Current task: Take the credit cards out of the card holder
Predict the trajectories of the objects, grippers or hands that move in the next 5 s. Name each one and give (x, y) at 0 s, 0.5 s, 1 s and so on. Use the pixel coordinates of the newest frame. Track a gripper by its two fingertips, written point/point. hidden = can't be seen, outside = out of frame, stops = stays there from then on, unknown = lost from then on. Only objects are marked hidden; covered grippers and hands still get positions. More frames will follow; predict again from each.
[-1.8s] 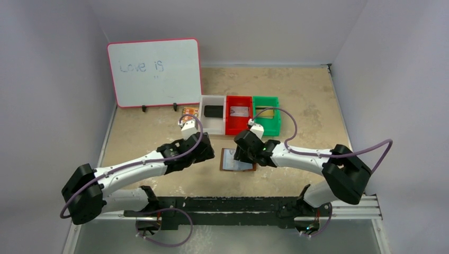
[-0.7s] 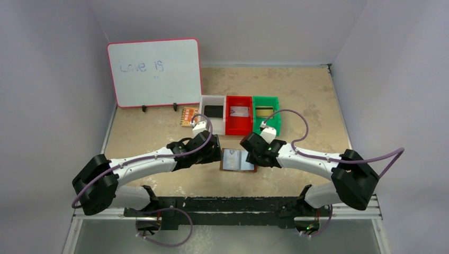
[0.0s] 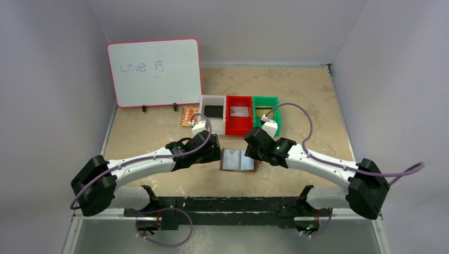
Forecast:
robot's left gripper: (208, 156)/(222, 154) (208, 155)/(221, 153) (205, 154)/(217, 151) (219, 156)/(226, 155) (228, 160)/(232, 160) (221, 160)/(224, 160) (217, 157)/(222, 156) (222, 162)/(225, 162) stops
robot's right gripper: (247, 151)/(254, 152) (236, 150)/(240, 151) (235, 154)/(240, 155) (238, 157)/(241, 158) (238, 158)/(239, 159) (231, 157)/(232, 157) (233, 157)/(235, 158) stops

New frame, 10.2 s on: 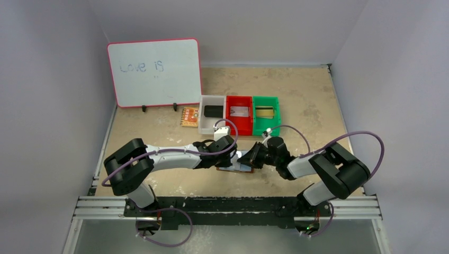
silver credit card: (236, 161) (238, 160) (241, 156) (241, 152) (237, 152) (234, 152) (235, 151) (236, 149) (236, 148) (236, 148) (242, 141)
robot's left gripper: (228, 163)/(230, 163) (226, 164)/(227, 164) (223, 161)/(226, 161) (215, 149)/(226, 147) (223, 146)/(230, 144) (228, 147)/(232, 146) (224, 149)/(229, 148) (232, 156)/(235, 156) stops
robot's right gripper: (238, 160)/(238, 160) (242, 160)/(242, 160) (245, 155)/(245, 155) (243, 152)/(243, 152) (237, 153)/(237, 153) (237, 153)/(237, 153) (239, 150)/(239, 150) stops

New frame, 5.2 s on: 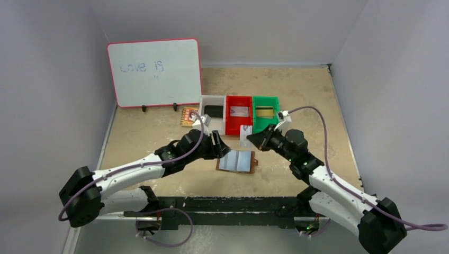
silver credit card: (246, 135) (254, 115) (242, 112) (237, 112) hidden hidden hidden hidden hidden (241, 112) (241, 112)
robot's left gripper: (220, 150)/(230, 149) (193, 143)/(206, 139) (169, 133)/(185, 129) (150, 128)/(167, 122) (148, 127)/(166, 122) (147, 127)/(166, 122) (147, 127)/(166, 122) (149, 128)/(168, 123) stops
robot's right gripper: (247, 136)/(247, 136) (256, 115)/(256, 115) (246, 108)/(246, 108) (240, 107)/(240, 107) (241, 112)/(241, 112) (241, 111)/(241, 111) (240, 109)/(240, 109) (241, 112)/(241, 109) (240, 115)/(241, 109) (239, 98)/(242, 96) (238, 111)/(240, 111)

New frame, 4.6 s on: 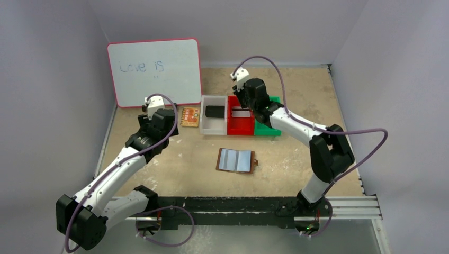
robot's right gripper: (238, 96)/(241, 94) (239, 116)/(241, 116) (238, 119)/(239, 119) (237, 119)/(239, 118) (236, 116)/(239, 116) (233, 102)/(244, 101) (218, 145)/(233, 143) (221, 154)/(232, 154) (222, 154)/(233, 154) (225, 156)/(230, 156) (227, 156)/(227, 156)

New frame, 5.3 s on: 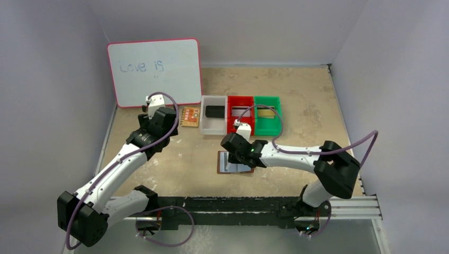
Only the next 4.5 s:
brown card holder: (235, 162) (246, 166) (248, 167) (251, 167) (247, 167) (240, 164) (239, 163) (239, 163) (237, 163) (233, 163)
robot's left gripper: (151, 129)/(169, 126) (151, 129)/(169, 126) (161, 129)/(178, 126) (211, 141)/(225, 142) (206, 144)/(218, 143) (202, 146)/(214, 144) (197, 152)/(208, 149) stops
robot's right gripper: (231, 156)/(231, 156) (241, 158)/(243, 159) (250, 160)/(252, 161) (250, 160)/(258, 163) (244, 162)/(251, 165) (231, 155)/(239, 157) (226, 159)/(236, 158) (227, 161)/(237, 159) (226, 161)/(238, 159) (227, 160)/(232, 159)

